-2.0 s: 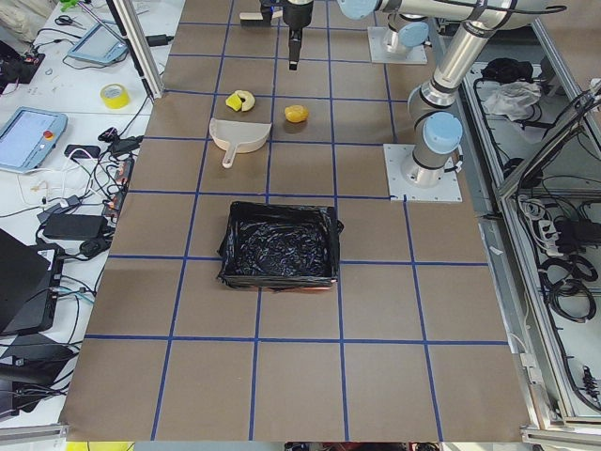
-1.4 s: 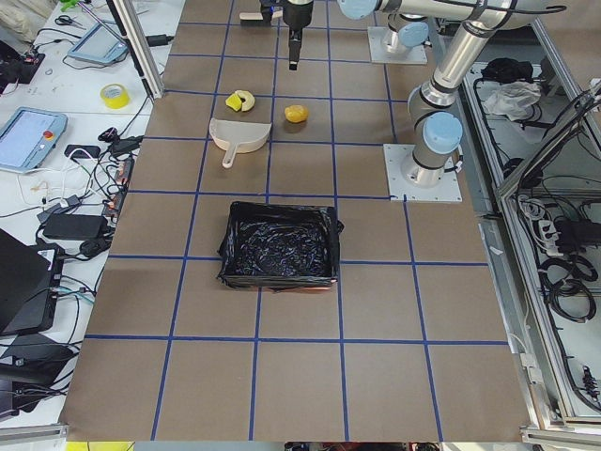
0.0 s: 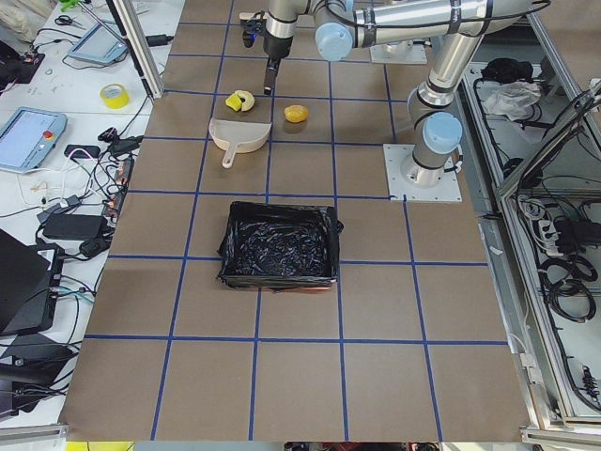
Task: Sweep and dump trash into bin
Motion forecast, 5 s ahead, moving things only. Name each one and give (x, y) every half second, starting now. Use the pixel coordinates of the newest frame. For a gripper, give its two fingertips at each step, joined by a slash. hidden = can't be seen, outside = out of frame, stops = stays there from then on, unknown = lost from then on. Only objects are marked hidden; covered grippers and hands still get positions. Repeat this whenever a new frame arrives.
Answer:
beige hand brush with black bristles: (263, 18) (263, 18) (263, 18) (263, 18) (263, 18) (263, 18) (262, 17) (258, 8) (254, 23) (249, 45) (246, 65)
robot's left gripper: (267, 95)/(271, 78) (255, 114)/(263, 97) (241, 126)/(261, 115) (224, 136)/(250, 136) (221, 145)/(246, 148) (222, 153)/(247, 154) (222, 155)/(240, 156) (224, 156)/(233, 157) stops
robot's right gripper: (274, 4)/outside (278, 14)/(278, 3) (285, 22)/(284, 12) (286, 22)/(285, 14) (286, 22)/(285, 15) (286, 21)/(286, 17) (285, 19)/(285, 16) (283, 10)/(283, 7) (280, 14)/(281, 11) (276, 44)/(277, 41) (270, 69)/(270, 66)

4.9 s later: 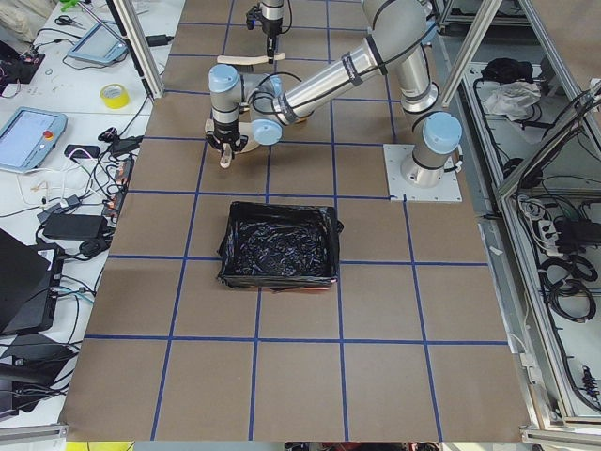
beige dustpan: (236, 137) (236, 137) (236, 137) (236, 137) (236, 137) (236, 137) (235, 135) (241, 134) (262, 136) (283, 138) (299, 140)
beige hand brush with black bristles: (246, 63) (245, 73) (245, 83) (245, 93) (246, 103) (247, 106) (247, 92) (252, 84) (270, 90) (288, 96) (302, 102)
pale curved pastry: hidden hidden hidden hidden hidden (244, 127) (245, 124) (252, 123) (276, 125) (300, 126) (318, 128)
robot's left gripper: (224, 156)/(233, 157) (224, 156)/(233, 157) (224, 156)/(233, 157) (224, 156)/(233, 157) (224, 156)/(233, 157) (224, 156)/(233, 157) (224, 155)/(233, 156) (226, 155)/(236, 157) (254, 154)/(263, 156) (284, 157)/(293, 159) (290, 162)/(298, 164)
robot's right gripper: (271, 66)/(272, 62) (267, 81)/(268, 77) (268, 96)/(269, 92) (267, 109)/(268, 106) (267, 117)/(269, 114) (269, 119)/(271, 116) (271, 107)/(273, 103) (281, 81)/(282, 77) (313, 76)/(313, 72) (327, 93)/(328, 89) (327, 108)/(328, 104)

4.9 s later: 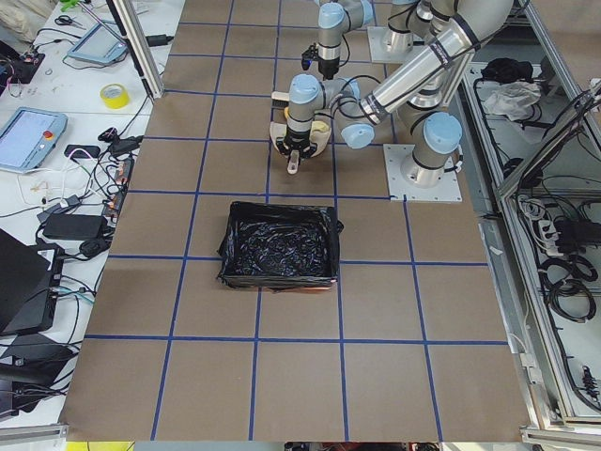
beige dustpan: (300, 140) (298, 140) (297, 140) (291, 136) (284, 130) (277, 123) (274, 153) (278, 188) (301, 236) (302, 252) (291, 250)
beige hand brush with black bristles: (302, 101) (301, 106) (301, 112) (294, 102) (278, 77) (261, 52) (255, 24) (251, 5) (254, 8) (256, 11) (258, 15)
yellow sponge piece: hidden hidden hidden hidden hidden (265, 126) (264, 155) (270, 189) (291, 232) (290, 244) (277, 238)
pale curved pastry: (318, 128) (317, 128) (316, 128) (311, 125) (303, 119) (295, 114) hidden hidden (335, 230) (329, 233) (319, 237)
orange-yellow bread roll: (296, 114) hidden hidden hidden hidden (289, 127) hidden hidden (323, 249) (318, 256) (309, 266)
robot's left gripper: (290, 162)/(298, 163) (289, 163)/(298, 164) (286, 162)/(295, 164) (282, 160)/(290, 162) (279, 159)/(288, 161) (270, 152)/(279, 153) (265, 172)/(275, 171) (283, 223)/(295, 223) (302, 267)/(315, 267) (288, 271)/(303, 271) (269, 254)/(284, 254)
robot's right gripper: (327, 105)/(328, 101) (325, 115)/(326, 112) (325, 120)/(327, 117) (325, 121)/(326, 118) (310, 95)/(312, 92) (287, 57)/(289, 54) (273, 24)/(274, 20) (276, 6)/(277, 3) (278, 10)/(278, 7) (280, 16)/(281, 13) (281, 18)/(281, 15)

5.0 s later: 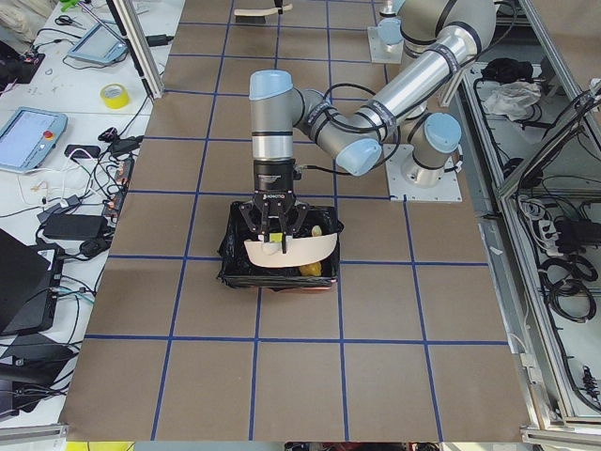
beige dustpan: (290, 250) (296, 235) (276, 214) (244, 187) (232, 151) (228, 136) (231, 139) stops
yellow sponge piece: (276, 238) (285, 249) (282, 252) (274, 251) stops
orange-yellow bread roll: (309, 267) (300, 269) stops
robot's left gripper: (269, 253)/(283, 253) (268, 229)/(283, 228) (263, 220)/(277, 219) (208, 170)/(220, 175) (198, 147)/(209, 153) (215, 153)/(225, 155) (220, 159)/(229, 161) (221, 161)/(230, 162) (221, 161)/(230, 162) (221, 160)/(235, 161) (218, 138)/(240, 140)
robot's right gripper: (281, 18)/(281, 15) (281, 18)/(282, 15) (282, 20)/(282, 17) (282, 21)/(283, 18) (282, 22)/(283, 16) (280, 17)/(281, 11) outside outside outside outside outside

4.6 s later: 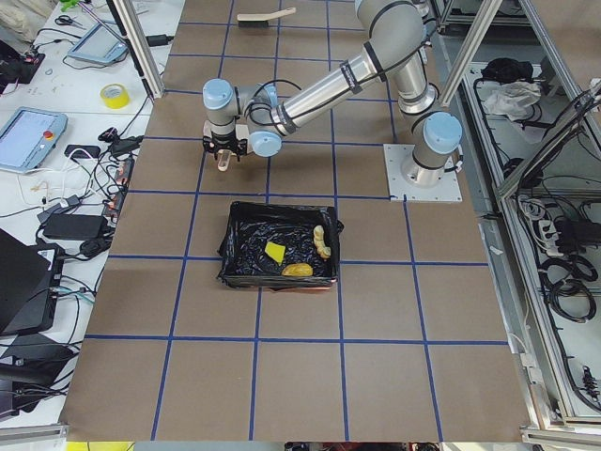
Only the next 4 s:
robot's left gripper: (220, 159)/(236, 160) (220, 130)/(242, 133) (245, 90)/(270, 91) (273, 71)/(298, 63) (281, 75)/(296, 56) (288, 68)/(294, 49) (289, 63)/(291, 44) (286, 70)/(285, 52) (285, 72)/(284, 54)

